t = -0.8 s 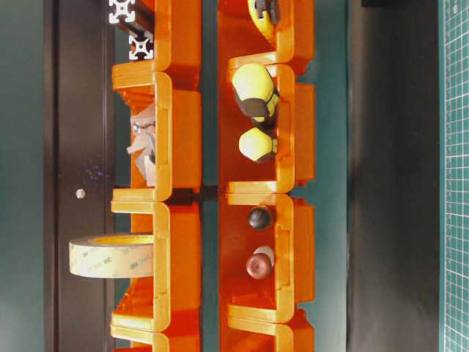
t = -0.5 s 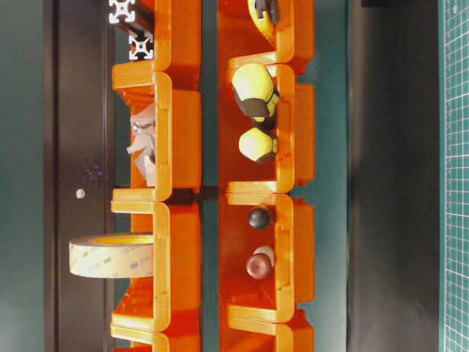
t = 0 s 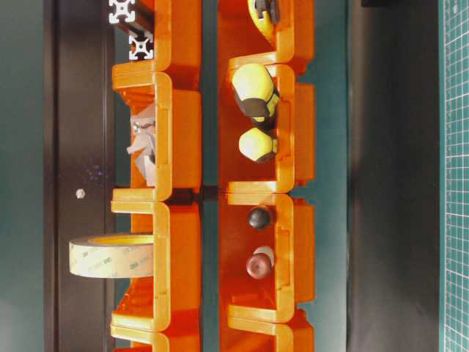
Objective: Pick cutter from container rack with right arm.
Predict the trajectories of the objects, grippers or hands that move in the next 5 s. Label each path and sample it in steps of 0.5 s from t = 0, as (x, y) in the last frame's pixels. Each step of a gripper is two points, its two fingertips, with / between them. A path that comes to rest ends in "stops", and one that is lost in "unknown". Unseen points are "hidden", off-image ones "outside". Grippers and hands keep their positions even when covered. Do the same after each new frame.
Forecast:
yellow utility cutter: (264, 15) (264, 15) (264, 15) (264, 15) (264, 15) (264, 15) (264, 16) (255, 15) (220, 9) (187, 24) (180, 72)
black robot gripper: outside outside outside outside outside (243, 17)/(298, 7) (249, 18)/(287, 10) (235, 13)/(261, 8) (211, 6)/(236, 3) outside (77, 82)/(110, 66)

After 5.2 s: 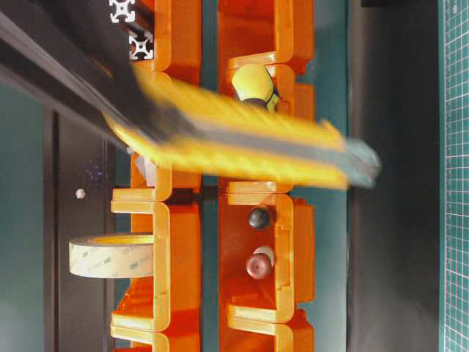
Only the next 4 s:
yellow utility cutter: (238, 139) (318, 151) (399, 163) (462, 172) hidden hidden hidden hidden hidden
black robot gripper: (147, 150)/(183, 133) (258, 165)/(285, 142) (369, 179)/(388, 150) (459, 183)/(468, 139) (467, 149)/(468, 60) (356, 108)/(364, 40) (240, 73)/(256, 35) outside outside

